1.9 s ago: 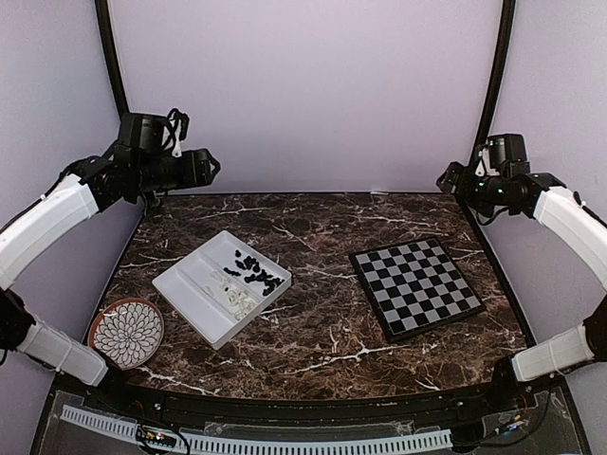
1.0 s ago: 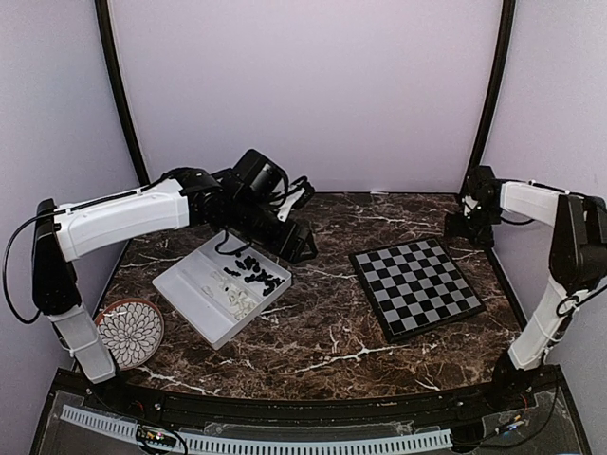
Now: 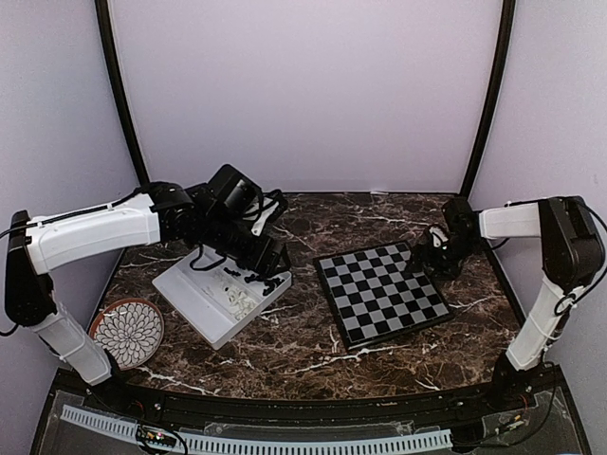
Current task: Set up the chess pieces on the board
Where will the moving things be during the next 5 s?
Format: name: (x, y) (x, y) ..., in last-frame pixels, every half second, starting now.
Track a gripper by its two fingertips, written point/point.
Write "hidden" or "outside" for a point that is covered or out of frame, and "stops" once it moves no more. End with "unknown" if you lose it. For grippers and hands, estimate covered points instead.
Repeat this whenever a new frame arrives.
black and grey chessboard: (382, 294) (373, 298) stops
white chess piece: (217, 277) (217, 277) (217, 277) (217, 277) hidden hidden hidden hidden hidden hidden (321, 296)
robot's left gripper: (264, 255)/(289, 266) (216, 254)/(241, 256) (215, 264)/(231, 264) (218, 274)/(231, 275) (220, 274)/(231, 275) (224, 272)/(235, 273) (219, 271)/(229, 272) (222, 276)/(230, 278) (227, 276)/(232, 278) (225, 268)/(228, 269) (292, 276)/(294, 278)
robot's right gripper: (406, 272)/(431, 279) (399, 287)/(425, 294) (407, 254)/(431, 260) (409, 260)/(433, 265) (409, 261)/(433, 266) (405, 258)/(430, 263) (404, 259)/(428, 264) (405, 259)/(429, 265) (405, 259)/(429, 264) (405, 254)/(429, 259) (409, 271)/(433, 275)

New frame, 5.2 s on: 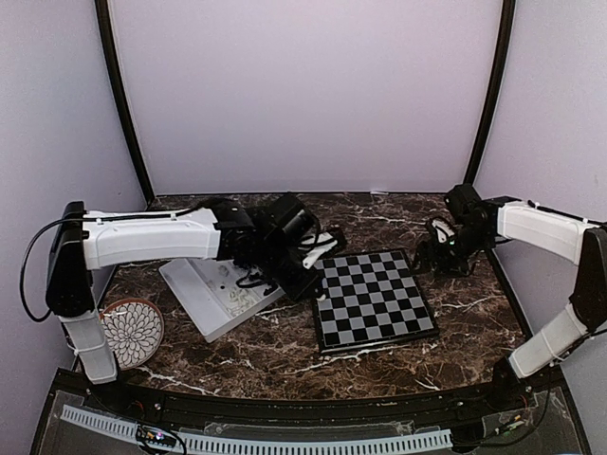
white chess piece: (321, 296) (355, 333) hidden (358, 335) stops
robot's left gripper: (318, 292)/(320, 294) (353, 329)/(355, 331) (358, 327)/(360, 329) (358, 331)/(361, 334) (355, 327)/(363, 336) (350, 313)/(361, 326) (260, 257)/(275, 264) (239, 289)/(249, 291) (244, 298)/(252, 299) (242, 298)/(252, 300) (238, 301)/(247, 302)

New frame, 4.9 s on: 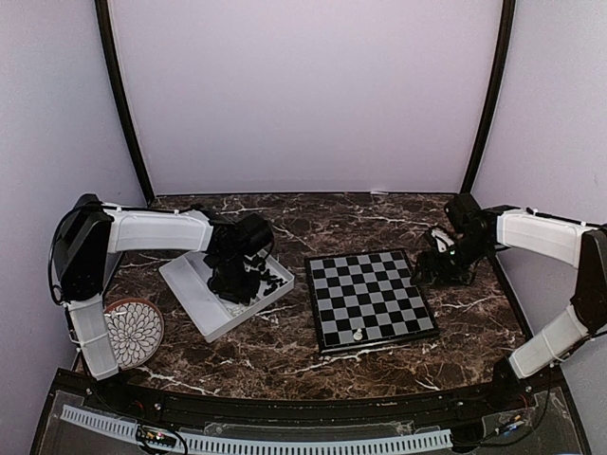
white chess piece: (247, 300) (247, 300) hidden (334, 330) (334, 335) (332, 337) stops
robot's left gripper: (238, 301)/(247, 302) (240, 302)/(244, 303) (258, 273)/(261, 274) (330, 316)/(332, 319) (331, 327)/(334, 330) (329, 331)/(331, 333) (325, 330)/(335, 338) (265, 269)/(277, 275) (238, 294)/(247, 297) (240, 297)/(249, 299) (236, 294)/(245, 296)

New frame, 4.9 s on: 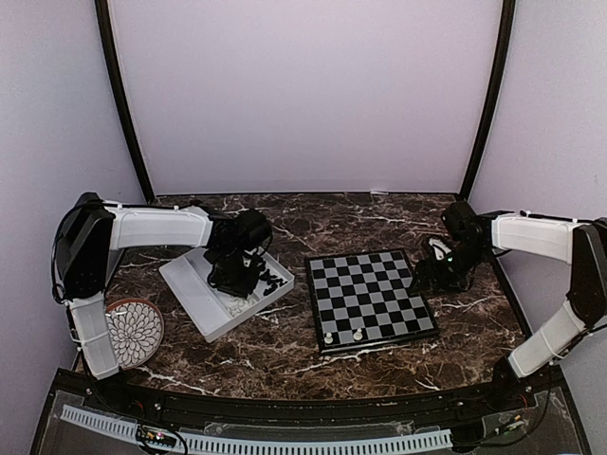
robot's left gripper: (236, 294)/(245, 296) (240, 297)/(244, 298) (243, 274)/(245, 274) (314, 290)/(317, 292) (335, 311)/(337, 312) (333, 318)/(335, 320) (333, 320)/(335, 322) (327, 317)/(334, 323) (278, 253)/(289, 257) (241, 289)/(250, 290) (246, 299)/(255, 301)

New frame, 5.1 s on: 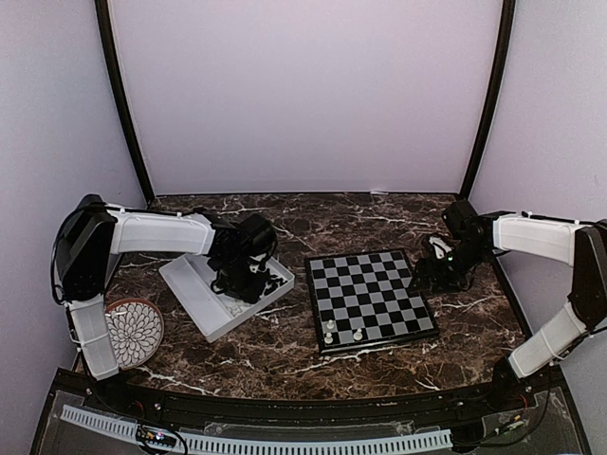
robot's left gripper: (247, 298)/(256, 301) (255, 295)/(262, 298) (261, 291)/(266, 294) (268, 287)/(269, 287) (261, 274)/(264, 276) (260, 290)/(268, 293) (265, 287)/(271, 289) (265, 290)/(270, 291) (264, 288)/(266, 289) (309, 265)/(311, 266) (341, 310)/(343, 311)

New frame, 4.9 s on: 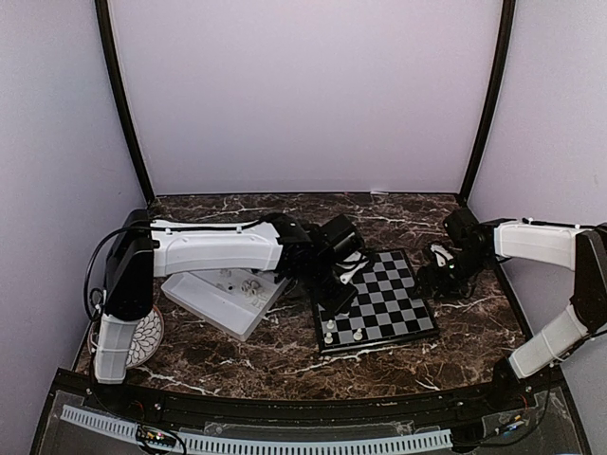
robot's left gripper: (344, 307)/(346, 308) (340, 315)/(342, 316) (340, 321)/(343, 322) (342, 321)/(347, 325) (340, 303)/(351, 310) (244, 256)/(256, 259) (219, 267)/(231, 269) (225, 279)/(235, 279) (225, 289)/(235, 288) (227, 290)/(233, 289) (222, 291)/(227, 291)

